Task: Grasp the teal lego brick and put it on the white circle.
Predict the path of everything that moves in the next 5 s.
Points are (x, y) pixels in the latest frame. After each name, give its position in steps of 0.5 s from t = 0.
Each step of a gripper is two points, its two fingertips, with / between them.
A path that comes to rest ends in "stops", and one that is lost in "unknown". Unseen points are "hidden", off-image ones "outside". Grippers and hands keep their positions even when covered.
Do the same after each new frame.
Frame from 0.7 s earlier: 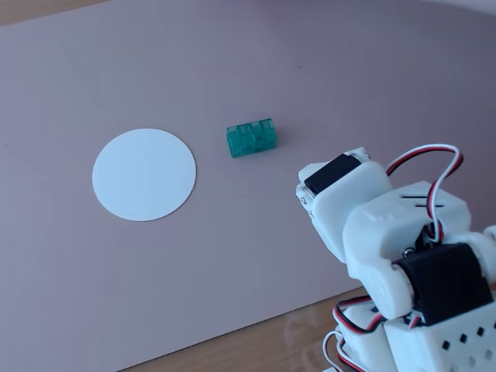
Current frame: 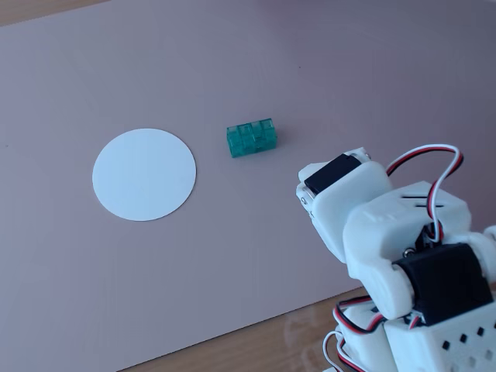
teal lego brick: (251, 138) (251, 138) (251, 138) (251, 138) (251, 138) (251, 138) (251, 138) (252, 142) (259, 126) (222, 93) (153, 106)
gripper: (310, 182)/(310, 182) (310, 182)/(310, 182) (310, 182)/(310, 182) (310, 182)/(310, 182) (287, 191)/(286, 190) (299, 152)/(299, 152) (263, 119)/(236, 77) (275, 152)/(242, 110) (273, 149)/(265, 138) (249, 64)/(241, 46) (170, 120)/(158, 110)

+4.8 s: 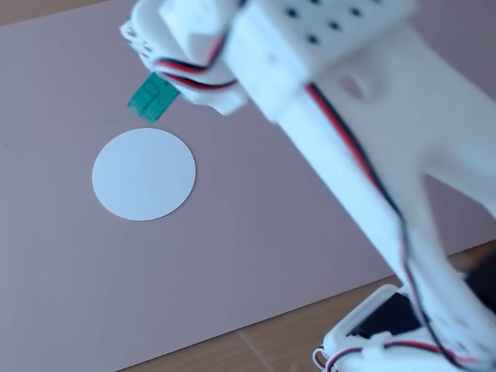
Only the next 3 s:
teal lego brick: (156, 95) (150, 123) (143, 152) (139, 170) stops
gripper: (177, 89)/(165, 75) (173, 153)/(162, 145) (162, 167)/(124, 146) (160, 53)/(158, 51) (336, 44)/(336, 44) (318, 126)/(318, 126) (306, 178)/(306, 178)

